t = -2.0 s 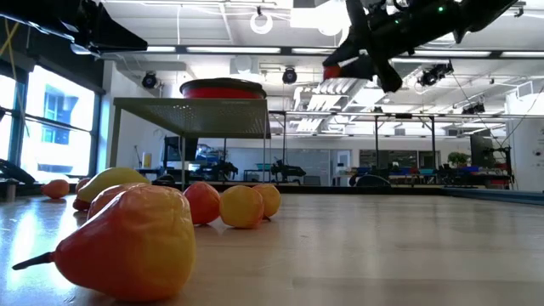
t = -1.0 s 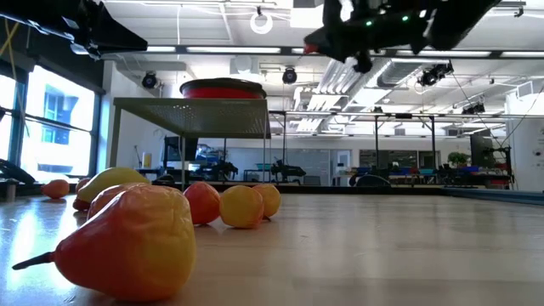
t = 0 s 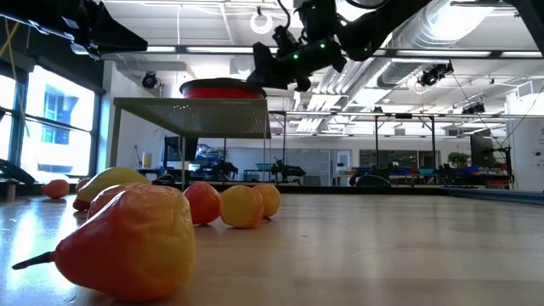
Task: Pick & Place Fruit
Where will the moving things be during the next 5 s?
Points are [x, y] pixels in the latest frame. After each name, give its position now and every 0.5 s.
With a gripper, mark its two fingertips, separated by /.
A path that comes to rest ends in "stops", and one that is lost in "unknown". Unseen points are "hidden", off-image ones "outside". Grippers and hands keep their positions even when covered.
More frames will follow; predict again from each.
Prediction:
robot's left gripper: [149, 48]/[149, 46] [149, 48]/[149, 46] [149, 48]/[149, 45] [148, 46]/[148, 43] [146, 44]/[145, 39] [149, 60]/[148, 54] [148, 70]/[148, 68] [122, 42]/[122, 42] [84, 96]/[84, 96] [80, 94]/[80, 94] [60, 87]/[60, 87]
robot's right gripper: [249, 79]/[255, 82] [248, 73]/[260, 78] [258, 66]/[262, 68] [273, 67]/[273, 67] [310, 72]/[310, 72] [312, 71]/[312, 71] [314, 72]/[314, 73] stops

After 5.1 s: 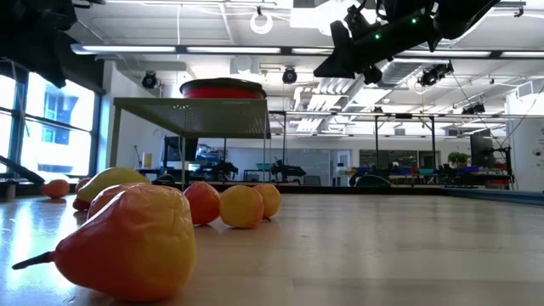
red-yellow pear: [55, 189] [55, 189] [55, 189] [55, 189] [55, 189] [55, 189] [49, 189] [27, 190] [2, 190] stops
robot's left gripper: [64, 85]/[64, 85] [63, 105]/[63, 105] [68, 115]/[68, 115] [72, 139]/[72, 139] [72, 164]/[72, 164] [67, 176]/[67, 176] [57, 180]/[57, 180] [40, 184]/[40, 184] [57, 169]/[57, 169] [70, 165]/[70, 165] [67, 137]/[67, 137]
robot's right gripper: [315, 74]/[315, 74] [313, 72]/[313, 72] [308, 66]/[308, 66] [305, 61]/[305, 61] stops

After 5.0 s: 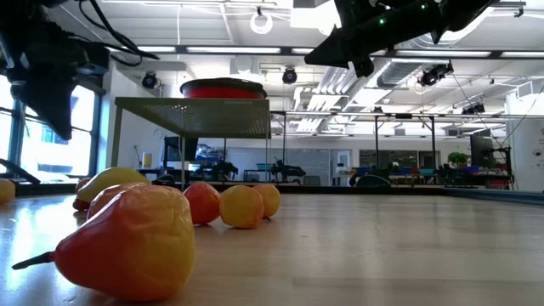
red-yellow pear: [2, 190] [7, 190] [19, 190] [14, 190] hidden hidden hidden hidden hidden hidden hidden
robot's left gripper: [67, 137]/[67, 137] [10, 156]/[10, 156] [9, 178]/[9, 178] [25, 154]/[25, 154] [35, 168]/[35, 168] [10, 198]/[10, 198] [55, 141]/[55, 141] [63, 123]/[63, 123] [44, 97]/[44, 97] [65, 83]/[65, 83] [76, 55]/[76, 55]

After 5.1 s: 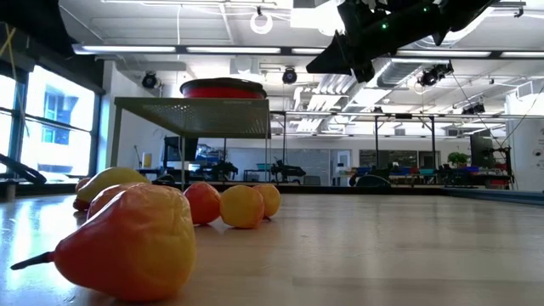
perforated metal shelf: [193, 144] [193, 144] [193, 144] [193, 144] [193, 144] [193, 144] [201, 144] [214, 144] [240, 143] [261, 143] [271, 142]
red bowl with black rim: [223, 94] [223, 94] [223, 94] [223, 94] [223, 94] [223, 94] [225, 94] [228, 93] [235, 91] [242, 90] [247, 89]
robot's left gripper: [70, 55]/[70, 55] [71, 57]/[71, 57] [104, 61]/[104, 61] [118, 55]/[118, 55] [119, 55]/[119, 55] [119, 54]/[119, 54] [119, 54]/[119, 54] [116, 56]/[116, 56] stops
robot's right gripper: [307, 70]/[307, 70] [307, 70]/[307, 70] [309, 75]/[309, 75] [291, 90]/[291, 90] [261, 114]/[261, 114] [238, 124]/[238, 124] [254, 122]/[254, 122] [279, 118]/[280, 118] [300, 124]/[300, 124] [320, 130]/[320, 130] [353, 137]/[353, 137]

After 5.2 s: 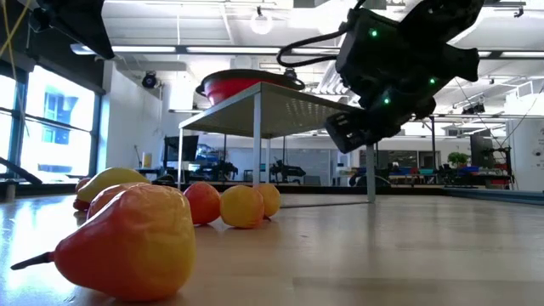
red-yellow pear: [88, 190] [88, 190] [88, 190] [88, 190] [88, 190] [88, 190] [88, 190] [79, 192] [57, 195] [47, 196] [47, 196]
robot's left gripper: [112, 58]/[112, 58] [110, 59]/[110, 59] [109, 86]/[109, 86] [121, 119]/[121, 119] [117, 152]/[117, 152] [99, 172]/[99, 172] [93, 184]/[93, 184] [78, 192]/[78, 192] [64, 185]/[64, 185] [71, 132]/[71, 132] [85, 108]/[85, 108]
robot's right gripper: [353, 140]/[353, 140] [326, 155]/[326, 155] [366, 64]/[366, 64] [385, 18]/[385, 18] [392, 10]/[392, 10] stops

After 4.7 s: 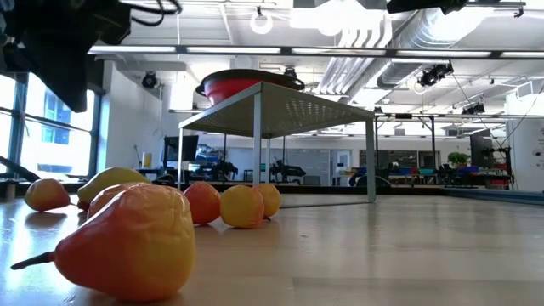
red-yellow pear: [47, 196] [47, 196] [47, 196] [47, 196] [47, 196] [47, 196] [60, 161] [73, 126] [84, 99] hidden [218, 29]
robot's left gripper: [81, 112]/[81, 112] [86, 108]/[86, 108] [55, 118]/[69, 107] [34, 146]/[59, 139] [32, 178]/[59, 179] [30, 195]/[55, 201] [36, 196]/[46, 199] [20, 193]/[28, 196] [115, 79]/[122, 73] outside [219, 37]/[225, 36]
robot's right gripper: [389, 10]/[389, 10] [389, 10]/[389, 10] [389, 10]/[389, 10] [390, 10]/[390, 10] [390, 11]/[390, 11] [390, 11]/[390, 11] [390, 11]/[390, 11] [391, 10]/[391, 10] [391, 10]/[391, 10] [387, 13]/[387, 13] [376, 30]/[376, 30]

